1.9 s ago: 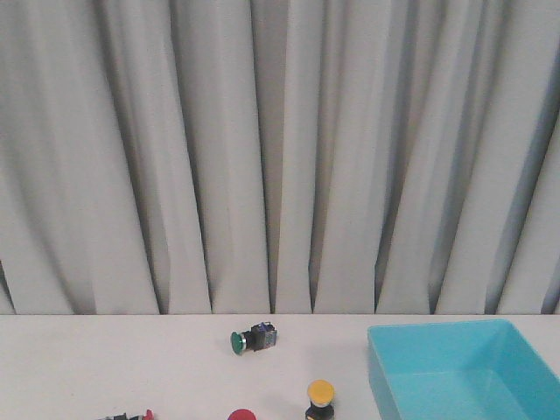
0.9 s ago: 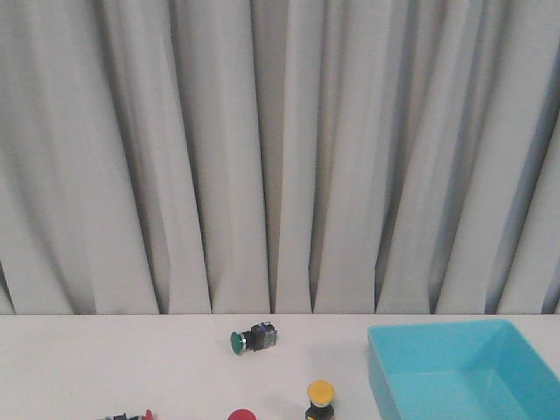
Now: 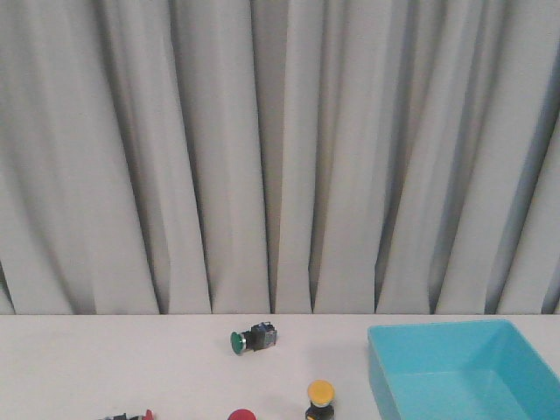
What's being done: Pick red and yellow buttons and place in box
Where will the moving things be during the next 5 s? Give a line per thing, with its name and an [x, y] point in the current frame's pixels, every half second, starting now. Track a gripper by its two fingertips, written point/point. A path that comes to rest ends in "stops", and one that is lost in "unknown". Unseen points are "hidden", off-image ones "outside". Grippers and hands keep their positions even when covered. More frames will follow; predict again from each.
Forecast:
red push button: [242, 417] [242, 417] [242, 417] [242, 417] [242, 417] hidden hidden hidden [255, 386] [323, 370] [373, 348]
robot's left gripper: outside outside [19, 412]/outside [164, 398]/outside [219, 382]/outside [238, 404]/outside outside outside [246, 404]/outside [319, 359]/[323, 387] [366, 335]/[378, 363]

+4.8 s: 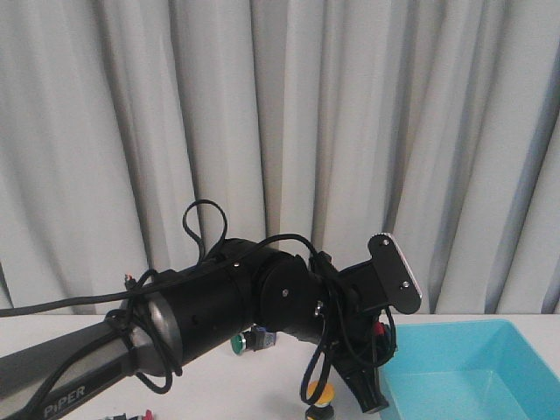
red push button: [375, 344] [369, 355] [362, 367] [357, 377] [362, 381] [363, 381] [363, 380] [362, 380] [362, 377] [374, 362] [452, 354]
robot's left gripper: [371, 322]/[383, 349] [356, 340]/[368, 369] [345, 350]/[357, 380] [354, 359]/[362, 392] [358, 363]/[365, 396] [359, 361]/[366, 394] [360, 361]/[366, 394] [360, 361]/[365, 394] [361, 359]/[366, 394] [298, 287]/[310, 343] [224, 256]/[247, 293]
robot's right gripper: outside outside outside outside/[479, 380] [400, 410]/[415, 353] [351, 416]/[357, 356] [349, 417]/[354, 363] [351, 405]/[354, 369] [352, 403]/[354, 374] [364, 378]/[369, 352] [418, 363]/[435, 355]

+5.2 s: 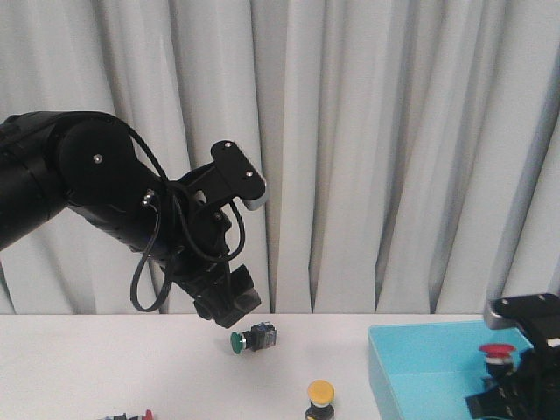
red push button: [499, 370] [500, 412] [487, 418] [495, 418] [501, 418] stops
yellow push button: [320, 402] [320, 402] [320, 402] [320, 402] [320, 402] [320, 402] [320, 402] hidden hidden hidden [317, 389]
robot's left gripper: [224, 257]/[247, 294] [224, 257]/[247, 295] [224, 257]/[247, 295] [224, 257]/[247, 295] [185, 269]/[218, 296] [150, 358]/[186, 389] [254, 342]/[285, 373] [295, 357]/[324, 383] [308, 392]/[336, 418] [317, 389]/[334, 405] [316, 386]/[333, 401]
robot's right gripper: [485, 411]/[505, 407] outside outside [499, 411]/[529, 406] [523, 376]/[557, 370] [523, 381]/[556, 375] stops

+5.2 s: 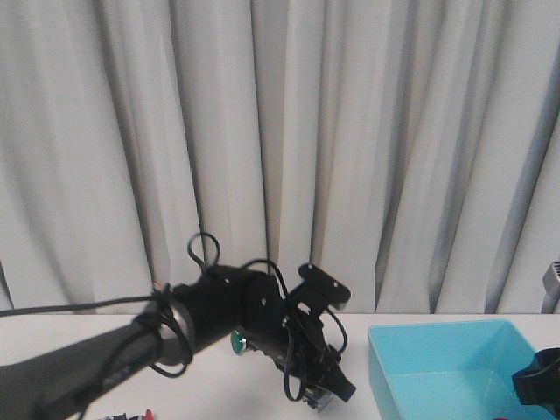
yellow push button: [317, 389] [270, 379] [230, 410] [261, 409] [306, 414] [326, 417] [325, 416] [323, 415] [321, 414] [367, 389] [463, 343]
robot's left gripper: [316, 360]/[333, 375] [267, 361]/[287, 380] [220, 414]/outside [260, 403]/outside [324, 394]/outside [342, 415]/outside [342, 414]/outside [342, 412]/outside [341, 403]/outside [324, 378]/outside [295, 369]/outside
robot's right gripper: [523, 385]/[556, 378] [522, 385]/[556, 378] [509, 399]/[548, 389] outside/[452, 392] outside/[342, 417] outside outside outside outside outside [465, 392]/[481, 380]

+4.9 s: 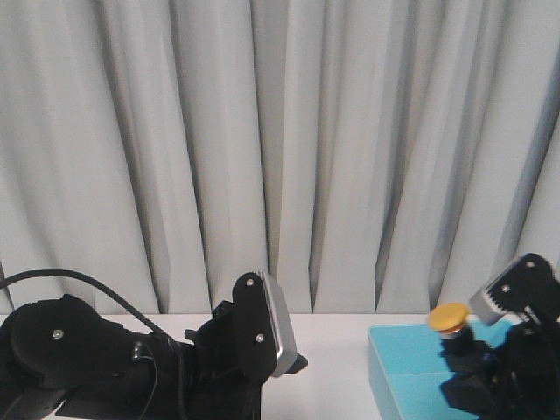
yellow push button: [458, 339] [483, 361] [434, 373] [427, 405] [421, 415] stops
robot's left gripper: [301, 374]/outside [290, 368]/outside [290, 369]/outside [290, 369]/outside [290, 368]/outside [209, 361]/[236, 407] outside/[35, 409] outside outside outside outside
robot's right gripper: [447, 391]/[461, 375] [478, 415]/[497, 411] outside outside outside outside/[519, 416] outside outside outside stops

